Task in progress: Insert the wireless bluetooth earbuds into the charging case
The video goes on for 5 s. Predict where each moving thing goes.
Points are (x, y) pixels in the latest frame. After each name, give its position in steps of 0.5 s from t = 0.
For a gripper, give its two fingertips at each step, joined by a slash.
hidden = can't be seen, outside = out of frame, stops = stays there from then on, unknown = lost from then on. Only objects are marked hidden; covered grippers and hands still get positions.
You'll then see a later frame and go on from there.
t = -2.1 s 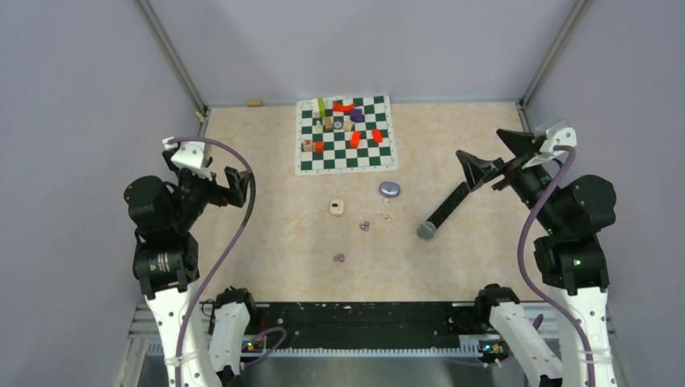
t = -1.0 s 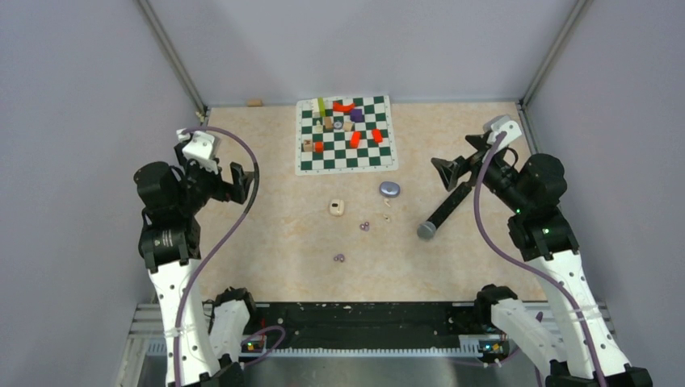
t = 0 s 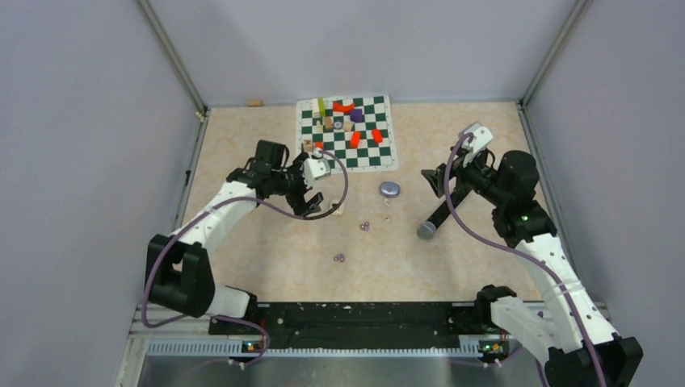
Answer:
beige charging case: (336, 207) (336, 207) (336, 207) (336, 207) (336, 207) (336, 207) hidden hidden hidden (360, 197) (363, 199)
robot's left gripper: (310, 182)/(320, 209) (335, 191)/(333, 218) (333, 195)/(328, 222) (326, 196)/(322, 223) (333, 196)/(326, 223) (337, 197)/(333, 223) (336, 197)/(334, 217) (337, 197)/(337, 213) (352, 179)/(354, 196) (361, 184)/(364, 202) (363, 185)/(367, 203)
robot's right gripper: (422, 169)/(450, 148) (420, 175)/(445, 151) (421, 177)/(446, 152) (422, 176)/(447, 151) (423, 177)/(448, 153) (423, 177)/(448, 153) (423, 177)/(447, 153) (422, 174)/(448, 151) (420, 163)/(445, 150) (409, 159)/(429, 151) (396, 173)/(413, 161)

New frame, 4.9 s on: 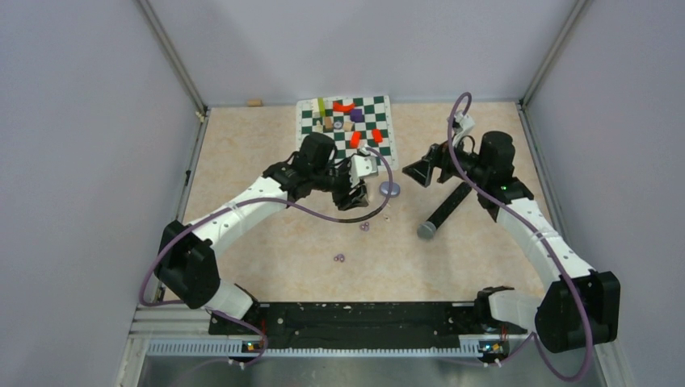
beige charging case: (362, 199) (365, 199) (370, 201) (374, 203) (374, 203) (373, 202) (373, 201) (378, 186) (379, 185) (378, 191) (377, 195)
robot's left gripper: (364, 186)/(367, 204) (364, 185)/(367, 203) (369, 188)/(372, 206) (373, 192)/(376, 210) (371, 191)/(375, 209) (371, 191)/(374, 209) (371, 186)/(376, 216) (358, 171)/(361, 199) (371, 189)/(363, 212) (377, 198)/(371, 216) (380, 204)/(375, 218)
robot's right gripper: (403, 168)/(421, 158) (392, 170)/(407, 161) (387, 187)/(399, 183) (379, 186)/(387, 184) (375, 195)/(382, 193) (372, 200)/(376, 198) (373, 200)/(376, 199) (379, 193)/(381, 190) (383, 191)/(384, 185) (381, 195)/(382, 190) (380, 197)/(381, 192)

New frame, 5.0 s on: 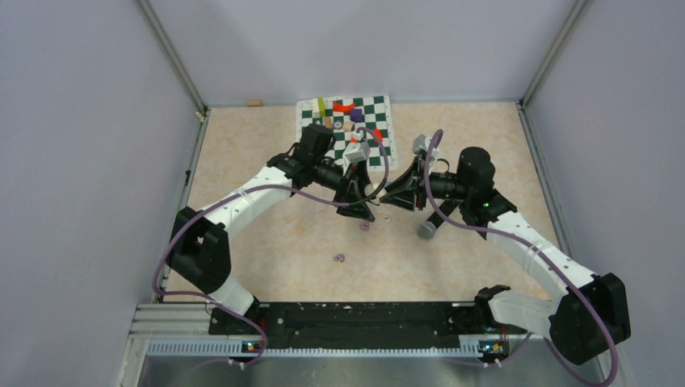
beige charging case: (377, 195) (377, 197) (377, 199) (377, 202) (378, 207) (360, 193) (339, 193) stops
robot's left gripper: (380, 204)/(375, 219) (380, 204)/(376, 217) (379, 206)/(377, 212) (377, 210)/(375, 216) (376, 213)/(374, 219) (359, 198)/(357, 205) (339, 202)/(338, 208) stops
robot's right gripper: (380, 197)/(381, 191) (379, 201)/(380, 196) (379, 202)/(380, 197) (379, 205)/(382, 190) (384, 194)/(392, 177) (388, 178)/(402, 160) (392, 197)/(400, 190) (386, 219)/(397, 208) (388, 222)/(397, 213) (393, 217)/(401, 209) (392, 217)/(400, 211)

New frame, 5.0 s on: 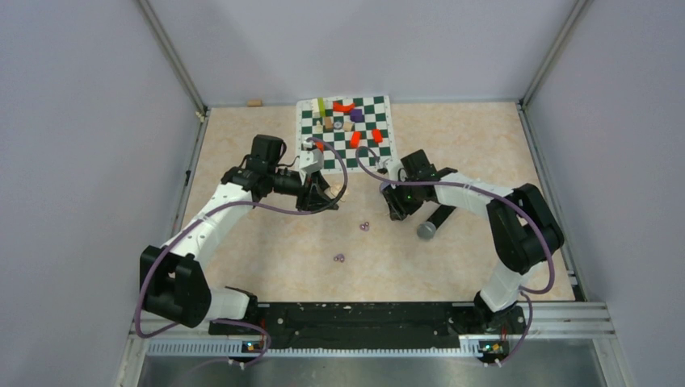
beige charging case: (336, 191) (336, 191) (336, 191) (339, 192) (345, 192) (355, 192) stops
robot's left gripper: (339, 199)/(339, 206) (338, 200)/(338, 207) (338, 201)/(338, 208) (339, 201)/(339, 208) (345, 200)/(345, 207) (355, 200)/(355, 207) stops
robot's right gripper: (392, 217)/(400, 211) (388, 214)/(397, 210) (389, 214)/(394, 211) (389, 212)/(392, 211) (388, 181)/(390, 178) (376, 179)/(379, 175) (373, 189)/(376, 185) (372, 191)/(374, 187) stops

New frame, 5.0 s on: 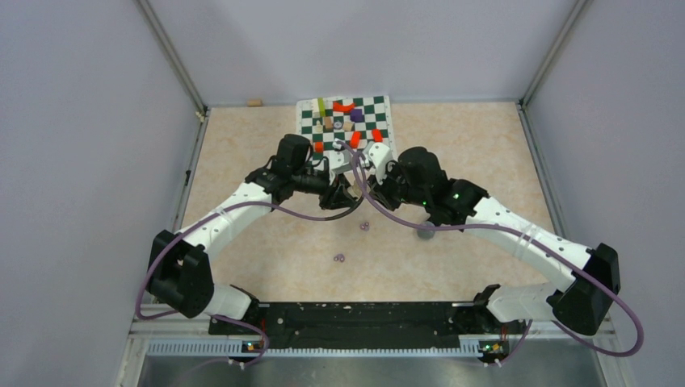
robot's right gripper: (370, 193)/(372, 189) (370, 193)/(373, 189) (367, 190)/(370, 186) (366, 179)/(368, 175) (371, 184)/(372, 180) (365, 185)/(367, 180) (362, 185)/(363, 181) (362, 187)/(363, 182) (360, 188)/(362, 183) (358, 188)/(360, 184) (355, 195)/(358, 184)

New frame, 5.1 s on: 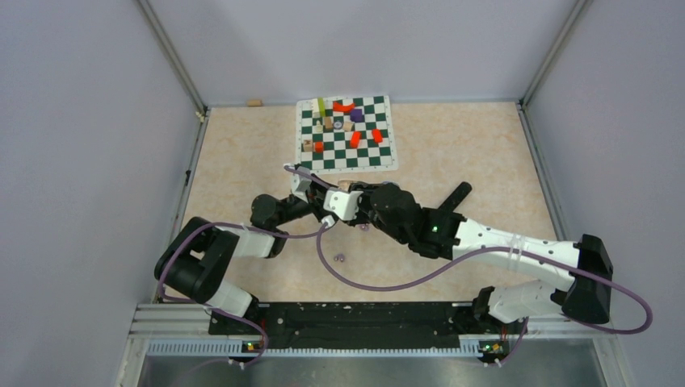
robot's right gripper: (354, 195)/(358, 182) (348, 193)/(358, 165) (351, 184)/(366, 148) (373, 188)/(388, 150) (363, 202)/(373, 165) (358, 197)/(369, 160) (358, 195)/(369, 159) (356, 197)/(366, 160) (351, 197)/(361, 160) (347, 196)/(357, 159) (346, 195)/(357, 157)

